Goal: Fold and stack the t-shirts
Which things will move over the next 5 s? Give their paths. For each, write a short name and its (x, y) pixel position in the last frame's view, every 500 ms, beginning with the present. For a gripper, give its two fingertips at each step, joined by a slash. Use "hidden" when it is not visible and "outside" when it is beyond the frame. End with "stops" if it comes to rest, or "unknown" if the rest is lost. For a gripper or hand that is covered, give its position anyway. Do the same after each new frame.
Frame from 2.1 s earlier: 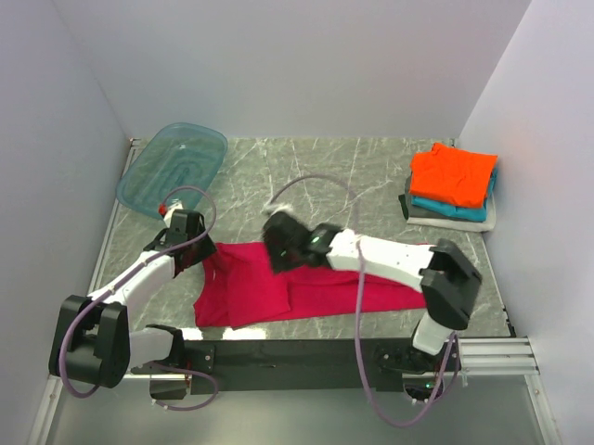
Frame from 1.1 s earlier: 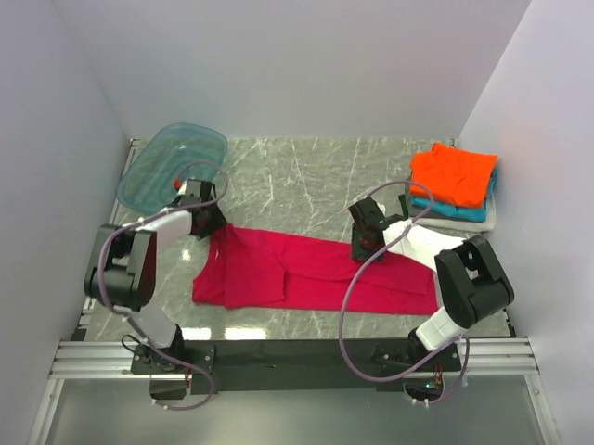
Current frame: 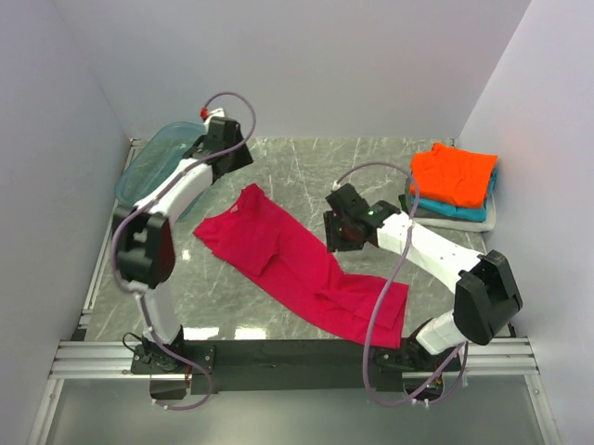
crimson t-shirt: (299, 267) (301, 268) (310, 270) (316, 256) (314, 244) (312, 233) (310, 230) stops
robot's left gripper: (232, 165)/(248, 158) (232, 243)/(249, 236) (240, 247)/(256, 241) (261, 211)/(277, 205) (276, 182)/(292, 176) (272, 169)/(288, 163) (254, 176)/(275, 170) (273, 277)/(296, 276) (276, 303)/(299, 300) (286, 314)/(308, 312) (298, 324)/(312, 323)
robot's right gripper: (328, 250)/(343, 249) (326, 242)/(338, 240) (317, 244)/(329, 241) (326, 242)/(329, 241) (336, 226)/(337, 226) (331, 213)/(334, 213) (338, 220)/(354, 221) (345, 280)/(364, 281) (348, 304)/(367, 307) (356, 311)/(359, 311) (356, 312)/(356, 312)

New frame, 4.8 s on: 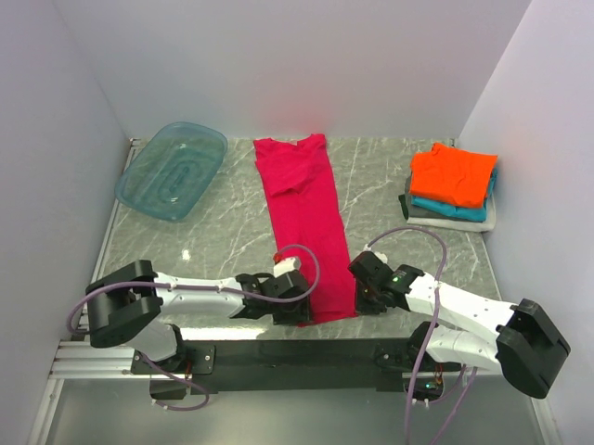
crimson t-shirt: (308, 229) (308, 229) (308, 229) (304, 241) (303, 240) (302, 223) (302, 213) stops
robot's left gripper: (297, 320)/(313, 319) (297, 325)/(310, 324) (296, 321)/(297, 321) (278, 336)/(279, 337) (282, 325)/(282, 325) (283, 270)/(283, 270) (276, 229)/(276, 229) (275, 222)/(276, 222) (258, 206)/(279, 202) (298, 247)/(319, 247) (300, 252)/(321, 252)
robot's right gripper: (356, 312)/(356, 312) (356, 313)/(356, 313) (354, 315)/(354, 315) (348, 325)/(349, 325) (336, 316)/(336, 316) (333, 260)/(334, 260) (330, 232)/(330, 232) (331, 218)/(332, 218) (328, 215)/(342, 215) (325, 223)/(338, 223) (335, 259)/(348, 259)

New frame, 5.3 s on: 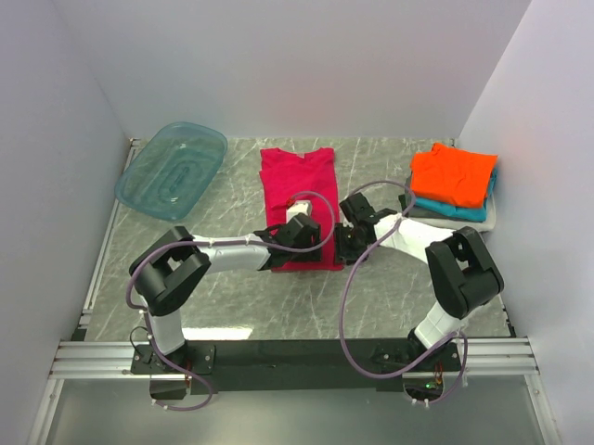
crimson t-shirt: (302, 210) (301, 211) (300, 211) (300, 211) (300, 211) (300, 212) (300, 217) (304, 243) (309, 277) (313, 281) (312, 269)
robot's left gripper: (300, 252)/(321, 252) (295, 254)/(317, 254) (253, 270)/(278, 266) (248, 267)/(271, 260) (254, 265)/(270, 261) (257, 267)/(270, 266) (269, 267)/(269, 267) (268, 304)/(268, 304) (275, 334)/(275, 334) (285, 317)/(285, 317) (281, 271)/(281, 271)
robot's right gripper: (333, 263)/(346, 263) (333, 265)/(335, 265) (330, 266)/(330, 266) (329, 267)/(329, 267) (328, 267)/(328, 267) (327, 267)/(327, 267) (327, 267)/(327, 267) (334, 299)/(334, 299) (345, 335)/(345, 335) (349, 322)/(349, 322) (350, 272)/(350, 272)

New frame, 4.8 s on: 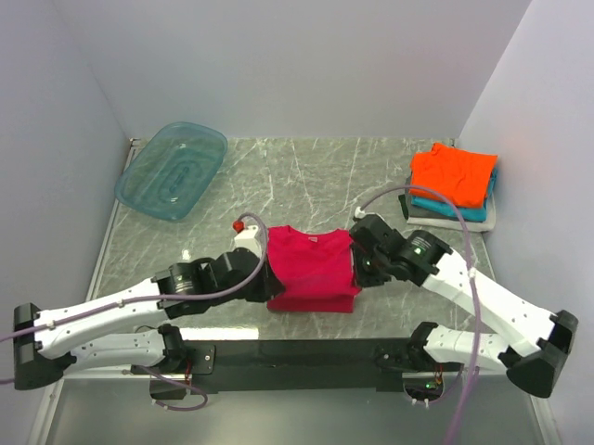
crimson t-shirt: (313, 269) (310, 268) (309, 264) (310, 256) (310, 255) (310, 255) (310, 255) (310, 255) (309, 255) (313, 248) (358, 209)
robot's left gripper: (284, 286)/(284, 286) (279, 253)/(279, 253) (278, 243)/(278, 243) (259, 220)/(279, 215) (301, 245)/(320, 245) (295, 254)/(315, 254) (273, 252)/(292, 250) (276, 256)/(294, 254) (279, 256)/(296, 253) (280, 256)/(298, 254) (258, 239)/(277, 236)
robot's right gripper: (354, 283)/(354, 283) (347, 257)/(347, 257) (342, 247)/(342, 247) (343, 217)/(362, 217) (329, 235)/(344, 235) (332, 254)/(352, 255) (340, 252)/(357, 257) (336, 253)/(351, 258) (311, 255)/(326, 259) (315, 257)/(315, 257) (343, 218)/(344, 218)

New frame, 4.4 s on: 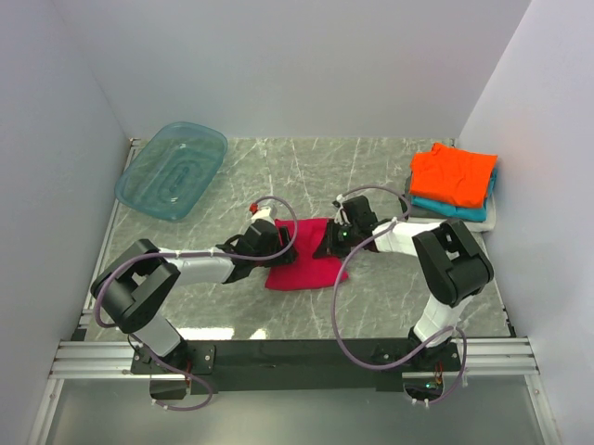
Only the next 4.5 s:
crimson t-shirt: (306, 254) (352, 214) (397, 175) (427, 166) (447, 169) (458, 173) stops
robot's left gripper: (280, 256)/(298, 254) (260, 240)/(279, 237) (244, 265)/(263, 261) (243, 267)/(262, 263) (242, 268)/(261, 264) (240, 272)/(260, 268) (239, 273)/(259, 269) (232, 262)/(255, 257) (218, 242)/(245, 236) (203, 241)/(231, 232)
robot's right gripper: (315, 257)/(316, 257) (335, 229)/(337, 229) (393, 165)/(395, 165) (437, 137)/(439, 138) (462, 168)/(464, 169) (476, 177)/(481, 178) (467, 183)/(495, 192) (484, 166)/(516, 182) (384, 200)/(415, 206) (355, 239)/(383, 240)

